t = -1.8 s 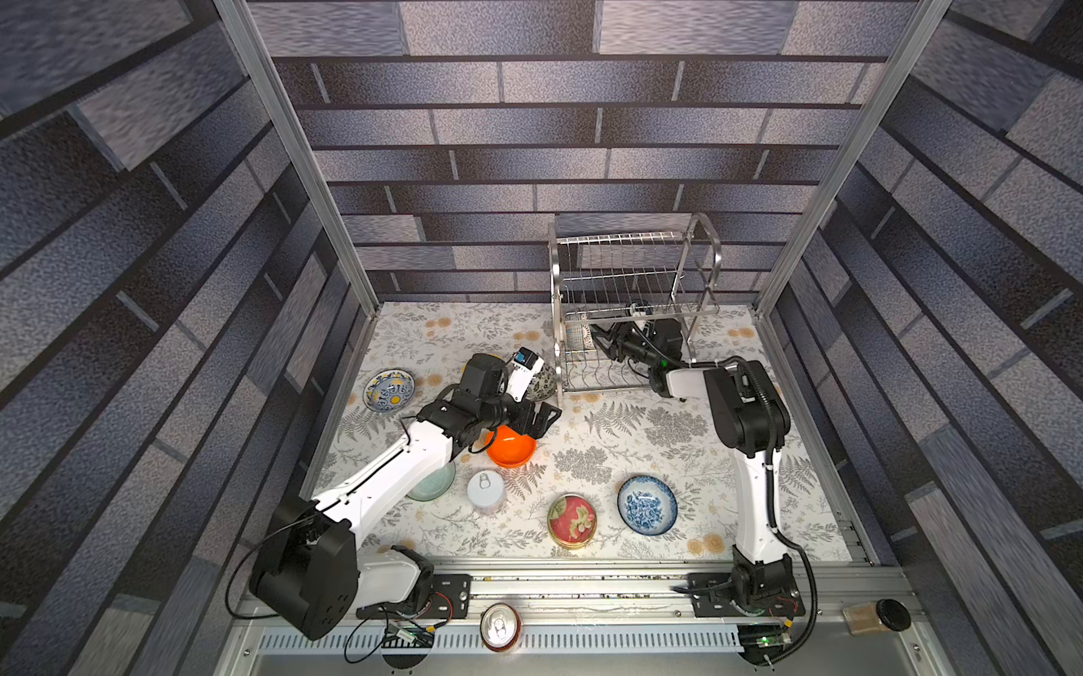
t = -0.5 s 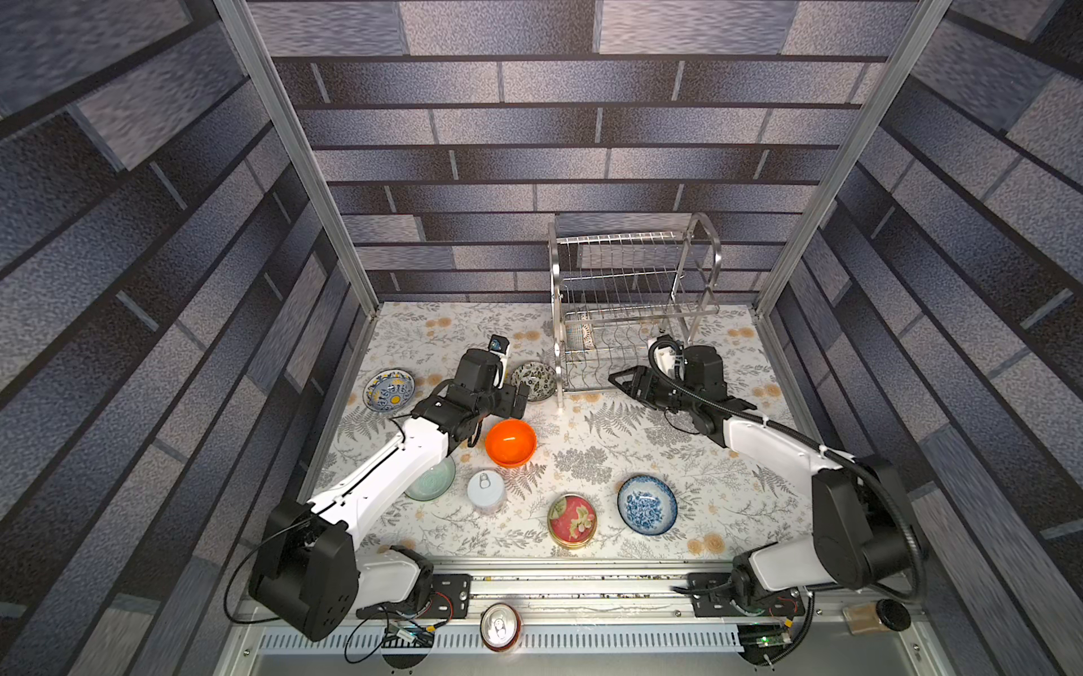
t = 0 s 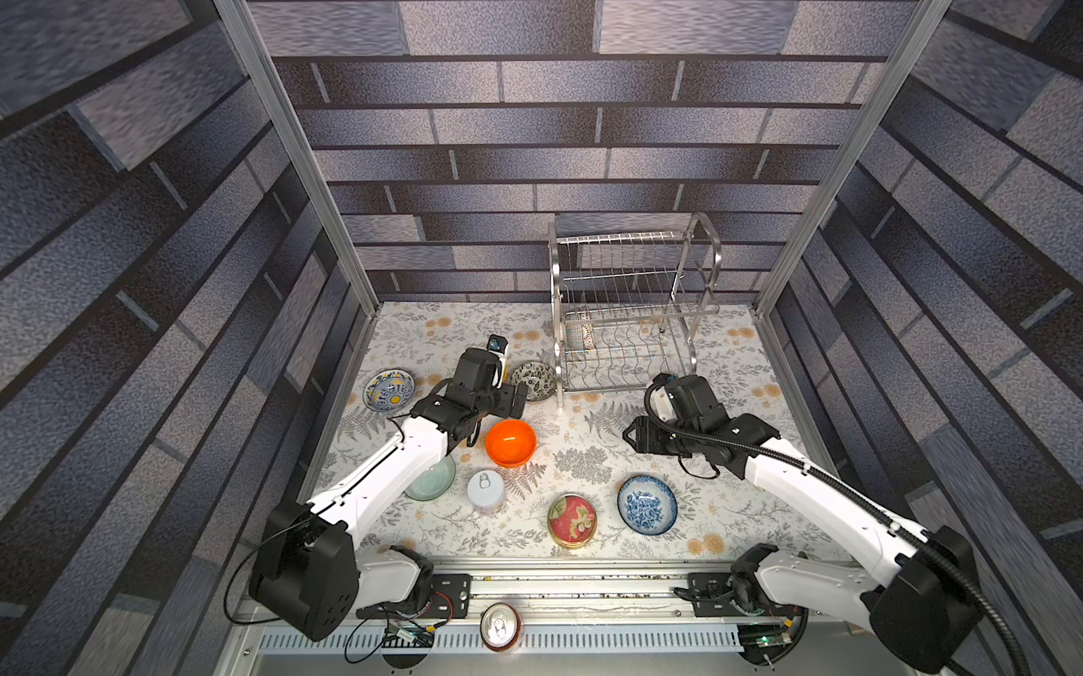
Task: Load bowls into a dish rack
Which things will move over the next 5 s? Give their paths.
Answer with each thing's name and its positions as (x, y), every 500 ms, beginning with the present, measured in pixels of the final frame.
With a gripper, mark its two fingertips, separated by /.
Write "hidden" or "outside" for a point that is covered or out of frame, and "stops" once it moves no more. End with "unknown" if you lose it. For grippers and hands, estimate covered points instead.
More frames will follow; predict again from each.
blue and white patterned bowl: (646, 504) (646, 504) (646, 504) (647, 504) (649, 504) (650, 504) hidden hidden hidden (634, 418) (628, 398)
robot's right gripper: (623, 436)/(645, 437) (627, 482)/(651, 478) (609, 510)/(627, 501) (613, 516)/(625, 510) (620, 516)/(627, 512) (625, 510)/(629, 508) (622, 492)/(626, 491) (621, 466)/(624, 465) (615, 433)/(618, 433) (615, 409)/(617, 409) (615, 384)/(617, 385)

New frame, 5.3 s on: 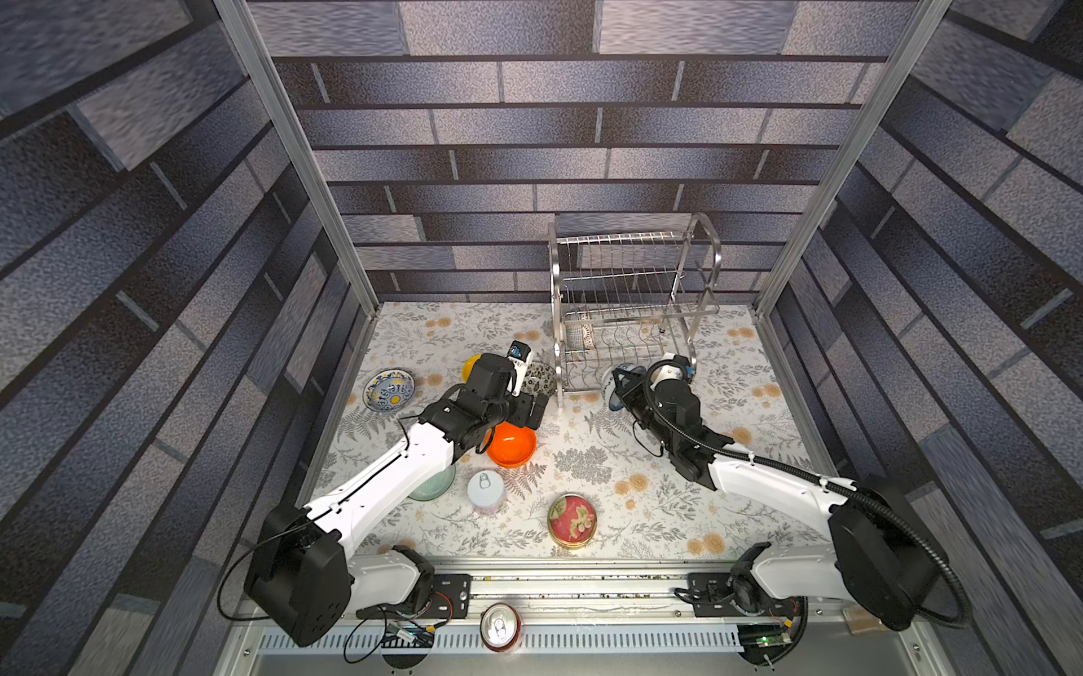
blue and white patterned bowl: (621, 389) (619, 372) (619, 365) (618, 353) (611, 340) (613, 335) (608, 325) (603, 325) stops
robot's left gripper: (508, 384)/(547, 400) (512, 385)/(552, 403) (514, 386)/(553, 404) (518, 389)/(556, 407) (529, 394)/(565, 415) stops
robot's right gripper: (616, 370)/(617, 371) (625, 354)/(625, 355) (628, 349)/(628, 350) (630, 336)/(630, 338) (626, 324)/(625, 326) (627, 315)/(627, 317) (621, 308)/(621, 310) (614, 307)/(614, 309) (607, 306)/(607, 308) (602, 310)/(601, 314) (599, 313)/(599, 320)

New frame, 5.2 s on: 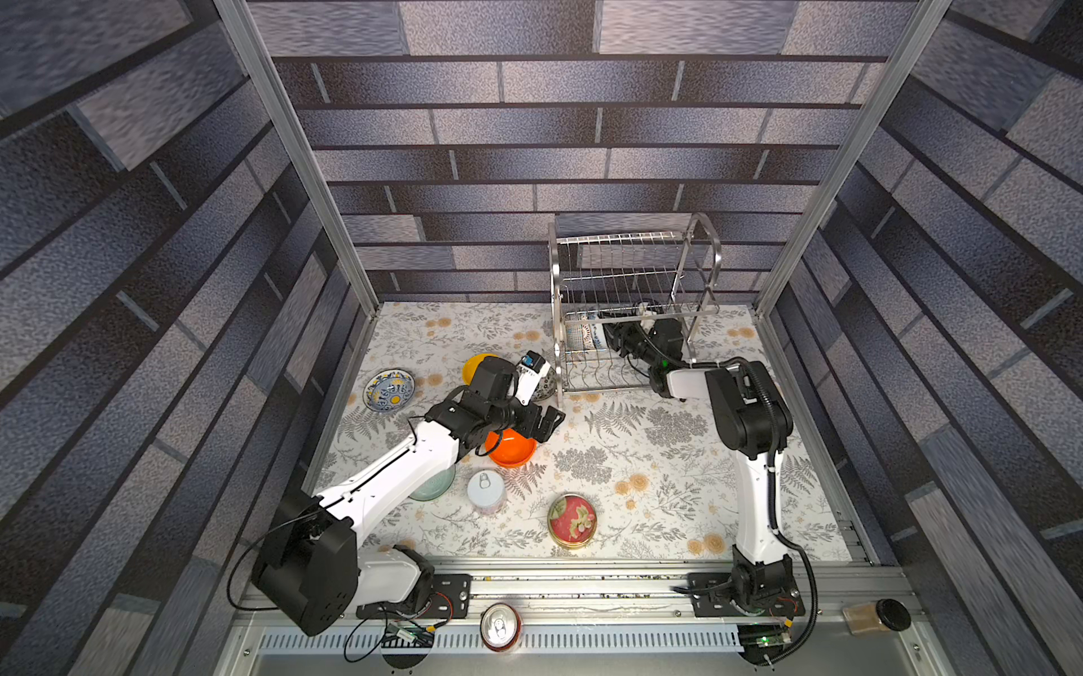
orange bowl: (511, 443) (511, 443) (511, 443) (511, 443) (511, 443) (511, 443) (511, 443) (511, 443) (515, 437) (529, 437) (564, 448)
robot's left gripper: (529, 397)/(563, 417) (529, 397)/(563, 417) (525, 396)/(560, 415) (507, 388)/(545, 404) (486, 381)/(527, 391) (482, 390)/(521, 396) (471, 420)/(504, 422) (481, 441)/(500, 441) (491, 441)/(496, 441) (503, 435)/(506, 435) (540, 446)/(543, 447)
robot's right gripper: (599, 314)/(599, 322) (601, 316)/(603, 328) (606, 326)/(609, 337) (611, 347)/(616, 357) (598, 378)/(608, 383) (600, 418)/(615, 419) (602, 430)/(617, 429) (602, 430)/(616, 430) (608, 425)/(623, 425) (625, 420)/(641, 422) (661, 422)/(677, 429)

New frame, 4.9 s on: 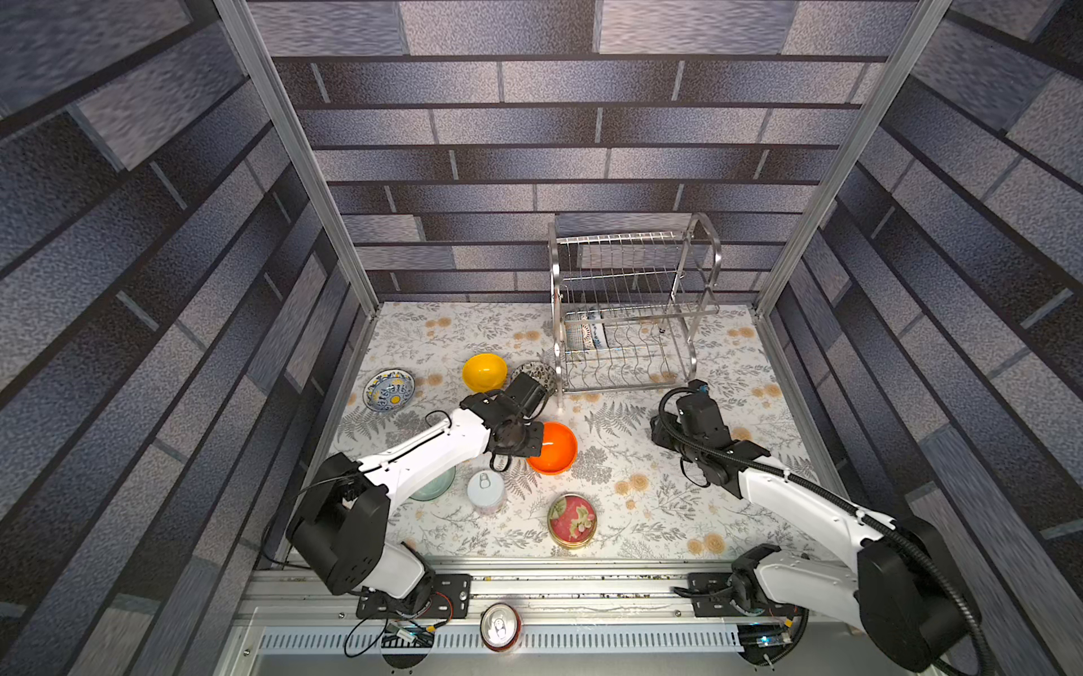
orange bowl: (552, 446) (614, 453) (620, 450) (624, 448) (624, 448) (624, 448) (624, 448) (624, 448) (625, 447) (630, 439) (637, 420)
robot's left gripper: (528, 446)/(531, 446) (590, 446)/(592, 447) (600, 440)/(607, 442) (575, 432)/(602, 439) (498, 414)/(541, 412) (455, 395)/(494, 381) (459, 383)/(498, 373) (471, 392)/(510, 389) (473, 391)/(512, 391) (473, 389)/(512, 390) (490, 394)/(528, 399)
robot's right gripper: (652, 420)/(669, 426) (694, 425)/(711, 436) (707, 429)/(726, 441) (697, 414)/(717, 422) (647, 419)/(668, 421) (601, 447)/(621, 442) (599, 463)/(615, 456) (600, 462)/(610, 457) (602, 459)/(605, 458) (603, 446)/(605, 445) (611, 418)/(614, 417)

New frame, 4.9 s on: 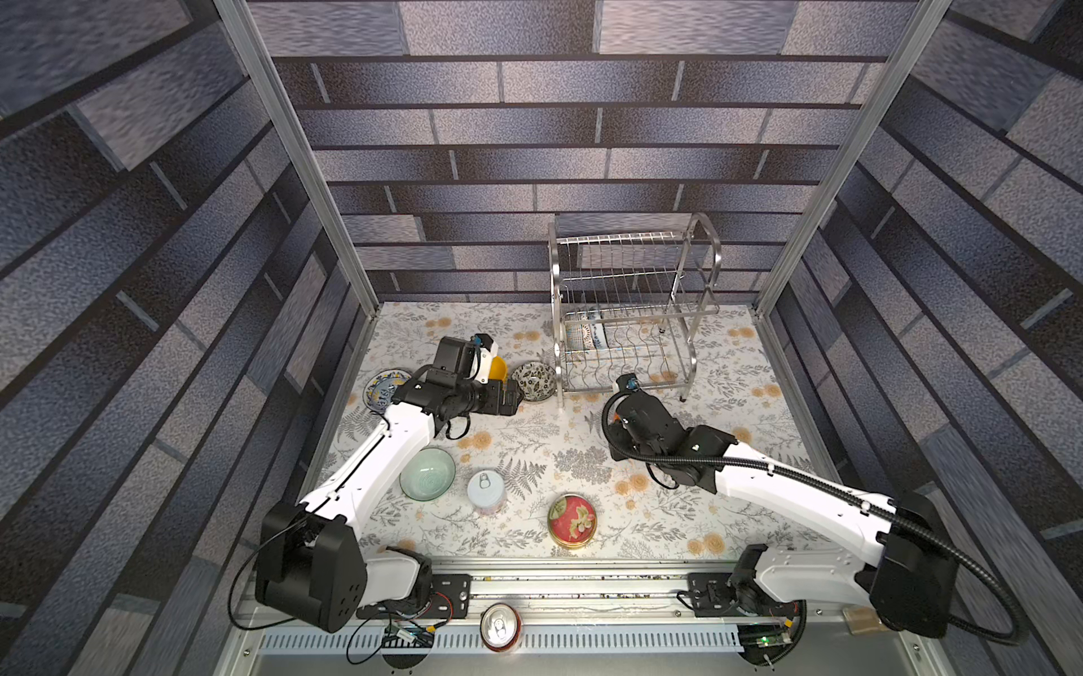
orange bowl: (636, 424) (640, 404) (644, 383) (644, 365) (629, 356) (621, 347) (619, 338) (617, 330) stops
robot's left gripper: (485, 393)/(523, 396) (499, 397)/(537, 405) (511, 402)/(548, 412) (513, 401)/(550, 412) (514, 402)/(551, 413) (515, 403)/(551, 415) (516, 405)/(552, 416) (522, 406)/(555, 419) stops
robot's right gripper: (611, 426)/(613, 426) (616, 390)/(618, 390) (639, 365)/(641, 366) (640, 347)/(640, 349) (631, 339)/(632, 340) (628, 331)/(628, 332) (629, 316)/(629, 317) (625, 310)/(625, 311) (618, 308)/(618, 309) (606, 310)/(606, 311) (608, 311)/(608, 312)

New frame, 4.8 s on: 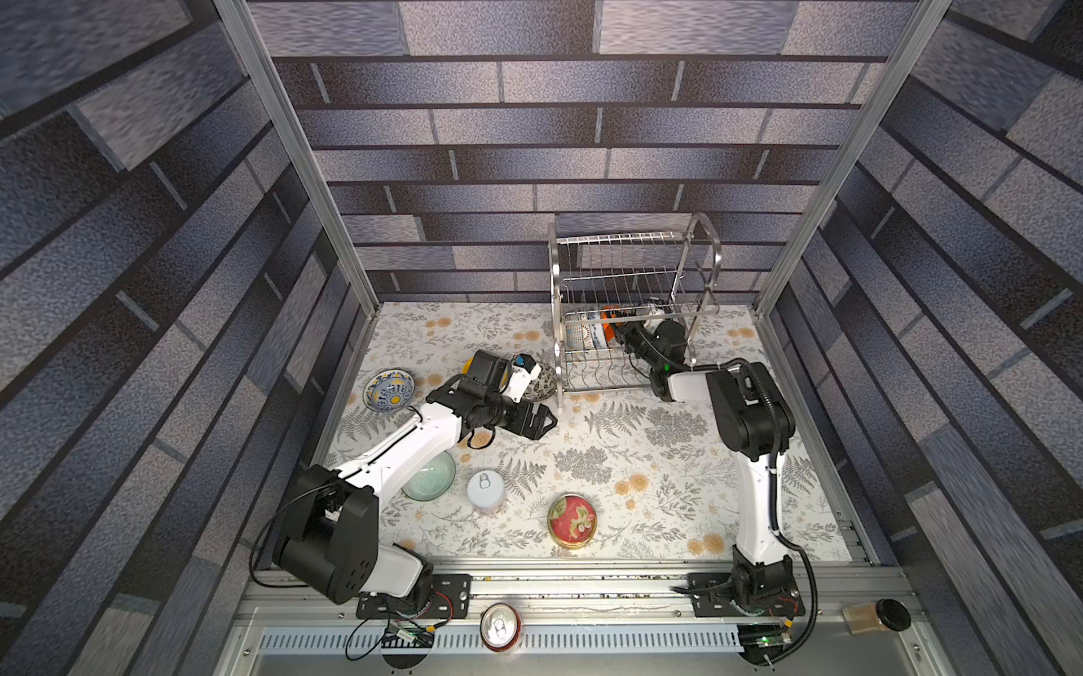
robot's left gripper: (523, 411)/(556, 423) (524, 411)/(556, 424) (524, 411)/(556, 424) (525, 411)/(557, 424) (524, 411)/(557, 424) (524, 412)/(556, 424) (521, 410)/(554, 422) (502, 401)/(539, 411) (465, 390)/(506, 392) (441, 389)/(483, 385) (437, 388)/(471, 379)
robot's right gripper: (608, 311)/(608, 312) (609, 312)/(609, 313) (610, 316)/(610, 319) (614, 320)/(615, 323) (614, 320)/(615, 326) (613, 319)/(616, 328) (615, 316)/(621, 329) (617, 327)/(629, 341) (615, 346)/(633, 356) (608, 381)/(628, 383) (609, 410)/(631, 406)

